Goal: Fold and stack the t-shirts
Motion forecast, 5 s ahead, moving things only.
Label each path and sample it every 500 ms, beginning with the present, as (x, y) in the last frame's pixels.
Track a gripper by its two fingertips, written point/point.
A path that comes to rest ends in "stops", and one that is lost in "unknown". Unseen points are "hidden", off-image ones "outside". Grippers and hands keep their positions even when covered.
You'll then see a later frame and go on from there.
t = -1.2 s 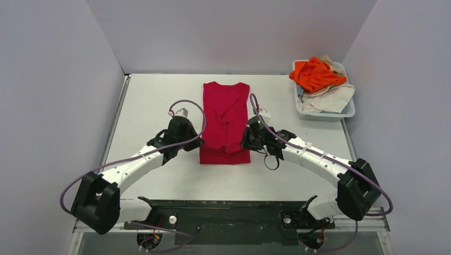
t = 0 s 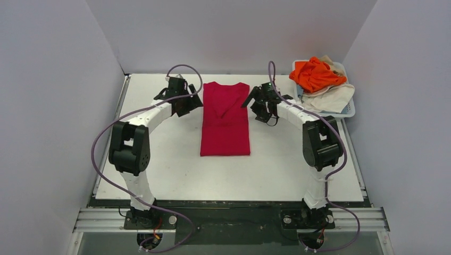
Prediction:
red t-shirt: (225, 120) (225, 120) (225, 120) (225, 120) (227, 148) (228, 145) (227, 142) (226, 141) stops
robot's left gripper: (189, 111)/(202, 104) (189, 152)/(204, 145) (202, 152)/(209, 148) (206, 151)/(206, 151) (203, 178)/(203, 178) (203, 159)/(203, 159) (202, 134)/(202, 134) (203, 128)/(203, 128) (190, 117)/(203, 110) (198, 136)/(213, 130) (187, 142)/(202, 135)
robot's right gripper: (242, 107)/(255, 117) (246, 148)/(259, 155) (246, 151)/(249, 153) (248, 154)/(248, 154) (254, 180)/(254, 180) (258, 161)/(258, 161) (256, 136)/(256, 136) (252, 128)/(252, 128) (251, 109)/(265, 117) (231, 129)/(246, 134) (217, 98)/(230, 106)

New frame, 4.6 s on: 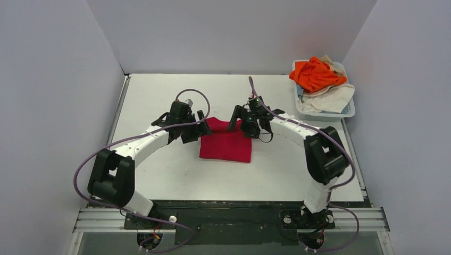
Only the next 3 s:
red t-shirt: (226, 140) (226, 137) (227, 135) (193, 117) (161, 100) (150, 97) (149, 97)
robot's left gripper: (197, 138)/(212, 132) (187, 141)/(203, 134) (206, 134)/(207, 134) (175, 111)/(175, 111) (136, 89)/(136, 89) (128, 92)/(130, 92) (116, 78)/(132, 69)
robot's right gripper: (228, 129)/(243, 134) (219, 99)/(232, 106) (257, 123)/(271, 132) (274, 132)/(291, 139) (278, 137)/(296, 144) (284, 136)/(303, 144) (288, 136)/(307, 146)

